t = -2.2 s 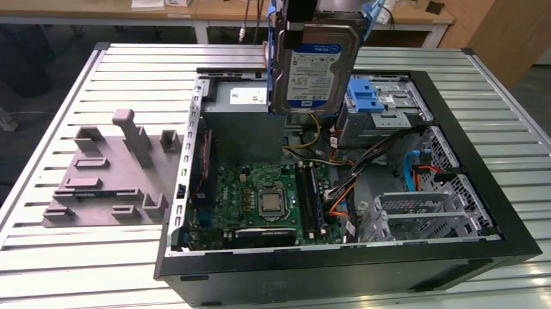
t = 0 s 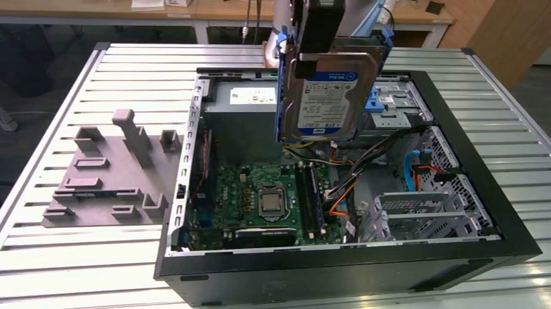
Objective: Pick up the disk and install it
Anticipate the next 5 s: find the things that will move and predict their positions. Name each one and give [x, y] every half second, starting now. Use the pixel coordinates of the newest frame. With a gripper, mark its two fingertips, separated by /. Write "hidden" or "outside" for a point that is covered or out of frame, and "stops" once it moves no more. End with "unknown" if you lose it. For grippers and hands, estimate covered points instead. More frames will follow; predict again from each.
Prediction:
hard disk in blue caddy: [328, 91] [333, 97] [338, 104] [343, 111] [351, 115] [358, 118] [361, 126] [366, 132] [372, 137] [378, 142] [384, 147]
gripper: [302, 62]/[305, 76] [309, 64]/[312, 78] [311, 73]/[315, 88] [314, 82]/[318, 98] [322, 86]/[326, 103] [328, 90]/[332, 107] [330, 98]/[335, 115] [337, 102]/[342, 120] [344, 107]/[350, 125] [348, 115]/[354, 134] [355, 120]/[361, 139]

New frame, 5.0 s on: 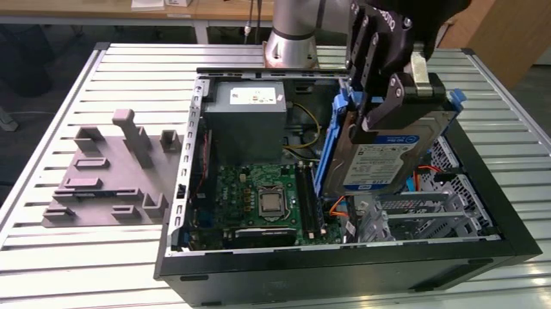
hard disk in blue caddy: [384, 147] [389, 149] [394, 151] [399, 153] [405, 154] [413, 154] [418, 154] [422, 156] [429, 158] [437, 158] [444, 158]
gripper: [355, 120]/[361, 139] [360, 121]/[367, 141] [362, 126]/[369, 146] [370, 127]/[377, 147] [381, 128]/[389, 148] [391, 128]/[400, 148] [391, 128]/[400, 148] [395, 131]/[404, 151] [404, 131]/[413, 151] [411, 131]/[421, 151] [419, 132]/[430, 152]

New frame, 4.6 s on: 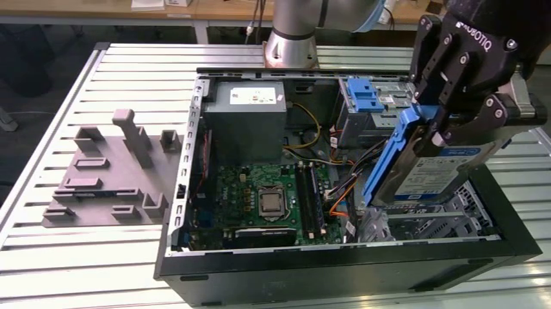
hard disk in blue caddy: [439, 158] [445, 158] [450, 158] [454, 159] [460, 160] [459, 161] [458, 163] [457, 163] [455, 165] [454, 167] [453, 169]
gripper: [413, 132]/[423, 151] [421, 132]/[431, 152] [425, 132]/[435, 152] [429, 133]/[440, 153] [437, 135]/[448, 154] [437, 136]/[448, 156] [436, 138]/[447, 158] [435, 140]/[446, 159] [434, 141]/[445, 160] [433, 143]/[443, 162] [431, 145]/[442, 164]

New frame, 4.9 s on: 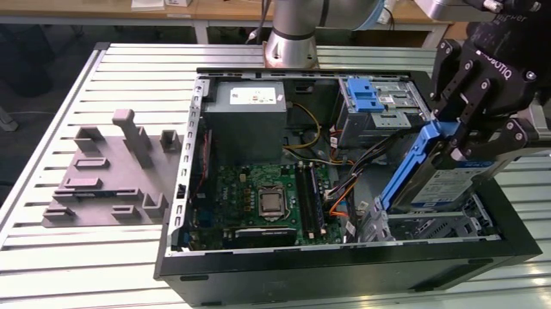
hard disk in blue caddy: [453, 168] [451, 170] [450, 172] [449, 174] [447, 176] [446, 178] [444, 180] [443, 182] [442, 184] [440, 186] [439, 188]
gripper: [432, 144]/[442, 164] [430, 147]/[440, 166] [428, 150]/[439, 169] [427, 153]/[436, 172] [425, 156]/[435, 175] [423, 158]/[433, 177] [422, 161]/[431, 180] [420, 164]/[429, 183] [418, 166]/[427, 185] [417, 169]/[426, 188] [415, 172]/[424, 191]

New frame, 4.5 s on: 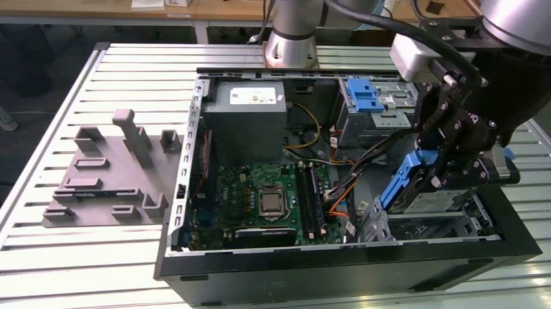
hard disk in blue caddy: [440, 186] [439, 188] [437, 190] [436, 192] [435, 194] [434, 196] [432, 197] [431, 199] [430, 200] stops
gripper: [417, 169]/[426, 188] [415, 172]/[424, 191] [414, 174]/[422, 193] [413, 177]/[421, 196] [411, 179]/[419, 198] [410, 182]/[418, 200] [409, 184]/[417, 202] [408, 186]/[415, 205] [406, 188]/[414, 207] stops

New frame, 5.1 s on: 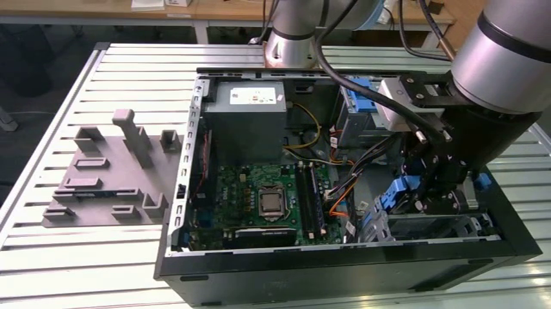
hard disk in blue caddy: [428, 203] [425, 207] [421, 211] [418, 215] stops
gripper: [404, 192]/[412, 210] [404, 191]/[412, 210] [404, 189]/[413, 212] [404, 190]/[413, 211] [407, 198]/[409, 203] [408, 200]/[408, 201] [408, 200]/[408, 201] [408, 200]/[408, 201] [409, 200]/[409, 201] [416, 200]/[416, 200] [418, 198]/[418, 198]

